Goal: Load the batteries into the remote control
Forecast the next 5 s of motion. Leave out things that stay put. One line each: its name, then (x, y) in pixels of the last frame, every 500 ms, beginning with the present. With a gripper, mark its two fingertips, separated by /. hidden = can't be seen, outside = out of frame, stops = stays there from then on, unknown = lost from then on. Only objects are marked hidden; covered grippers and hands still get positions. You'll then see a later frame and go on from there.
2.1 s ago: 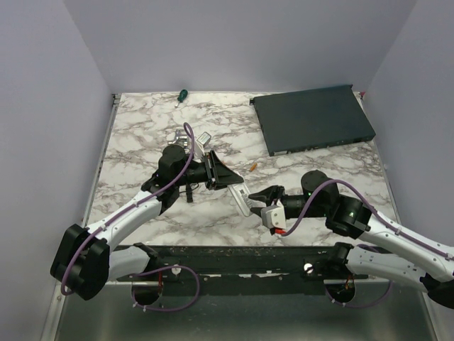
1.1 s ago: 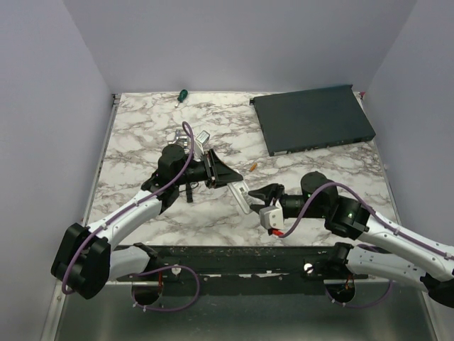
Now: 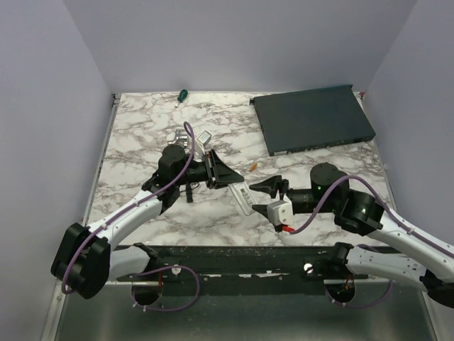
robot's right gripper: (252, 207)/(249, 188) (249, 216)/(242, 196) (251, 214)/(245, 194) (250, 212)/(244, 193) (249, 213)/(243, 194) (248, 214)/(242, 195) (247, 214)/(241, 196) (249, 210)/(243, 192) (248, 208)/(244, 190) (250, 207)/(246, 188) (250, 207)/(247, 187)

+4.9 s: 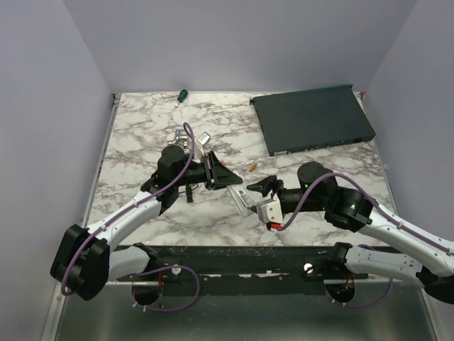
white remote control: (240, 195) (240, 197) (241, 196) (242, 192) (242, 190) (241, 190) (240, 190) (239, 190) (236, 189) (219, 185) (201, 180)
white battery cover: (244, 198) (245, 199) (245, 197) (245, 193) (245, 190) (245, 190) (243, 190) (243, 190) (245, 187) (248, 184) hidden
robot's left gripper: (241, 181)/(242, 180) (242, 182)/(243, 181) (243, 181)/(244, 180) (242, 178)/(243, 177) (240, 175)/(241, 173) (240, 174)/(241, 173) (239, 174)/(240, 172) (238, 175)/(239, 173) (236, 174)/(237, 173) (218, 173)/(219, 171) (196, 166)/(198, 165)
robot's right gripper: (250, 206)/(247, 187) (250, 211)/(246, 190) (253, 215)/(248, 192) (246, 183)/(256, 168) (242, 186)/(257, 177) (242, 194)/(254, 185) (242, 196)/(252, 188) (244, 198)/(250, 192) (245, 195)/(250, 191) (247, 194)/(253, 191) (251, 211)/(257, 208)

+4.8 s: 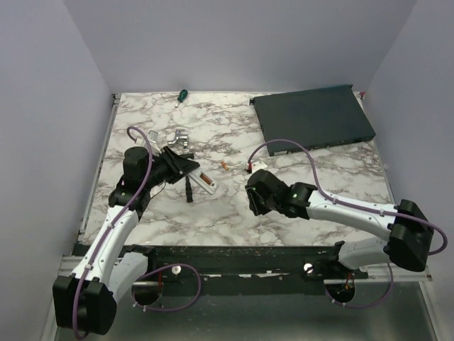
white remote control: (201, 179) (202, 181) (201, 181) (199, 185) (198, 187) (200, 186) (204, 185) (207, 186) (211, 186) (215, 186) (218, 186)
orange battery: (225, 166) (225, 166) (225, 166) hidden hidden hidden hidden (233, 172) (239, 185) (246, 199) (251, 204)
robot's left gripper: (197, 165)/(199, 163) (196, 167)/(198, 165) (196, 167)/(198, 165) (191, 171)/(194, 170) (193, 173)/(195, 172) (195, 172)/(197, 171) (200, 169)/(201, 170) (201, 170)/(202, 171) (205, 169)/(206, 170) (211, 171)/(212, 172) (216, 170)/(217, 172)
robot's right gripper: (251, 206)/(257, 204) (248, 216)/(259, 211) (242, 197)/(253, 193) (224, 169)/(231, 166) (221, 171)/(229, 166) (223, 168)/(228, 165) (227, 173)/(228, 172) (238, 175)/(239, 174) (249, 190)/(250, 188) (254, 211)/(254, 208) (252, 207)/(252, 204)

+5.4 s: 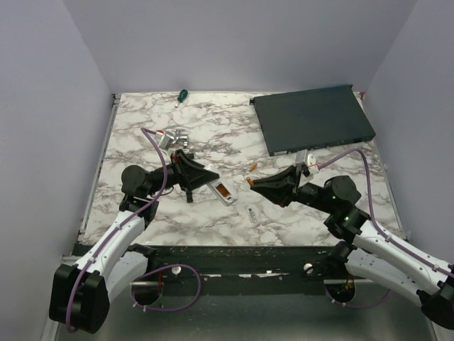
white remote control: (221, 187) (221, 187) (221, 188) (219, 188) (219, 189) (220, 190) (225, 196) (221, 189) (226, 190) stops
orange battery: (250, 181) (251, 178) (250, 176) (250, 176) (250, 178) (250, 181) (252, 182) (252, 180) (258, 157) (283, 154) (264, 158)
robot's left gripper: (218, 171)/(218, 173) (218, 172)/(218, 174) (218, 173)/(218, 175) (217, 174)/(218, 176) (215, 171)/(217, 173) (216, 173)/(218, 175) (226, 185)/(228, 189) (221, 177)/(224, 179) (223, 177)/(226, 177) stops
robot's right gripper: (252, 185)/(252, 183) (254, 180)/(254, 178) (251, 180)/(252, 178) (252, 178)/(253, 177) (250, 184)/(251, 183) (250, 186)/(251, 184) (253, 184)/(254, 183) (253, 183)/(254, 181) (258, 161)/(259, 160) (284, 155)/(284, 157) (267, 154)/(268, 154)

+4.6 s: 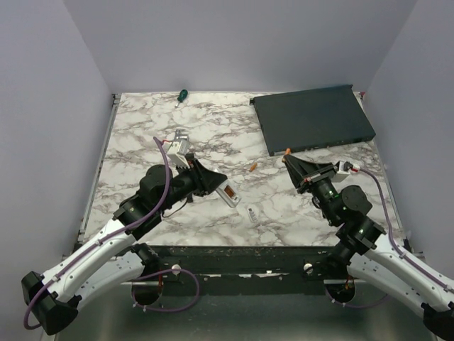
orange battery: (287, 153) (260, 159) (246, 169) (236, 180) stops
robot's right gripper: (286, 156)/(285, 157) (261, 160)/(262, 160) (246, 173)/(247, 172) (236, 185)/(237, 183) (239, 182)/(240, 181) stops

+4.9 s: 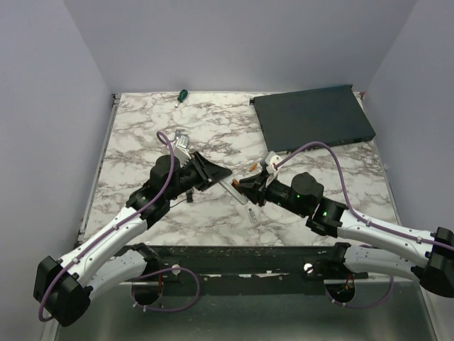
robot's right gripper: (237, 184)/(239, 180) (237, 184)/(239, 180) (238, 184)/(240, 180) (238, 184)/(243, 178) (240, 184)/(247, 175) (240, 183)/(248, 174) (239, 184)/(246, 175) (238, 184)/(242, 178) (238, 183)/(240, 180) stops

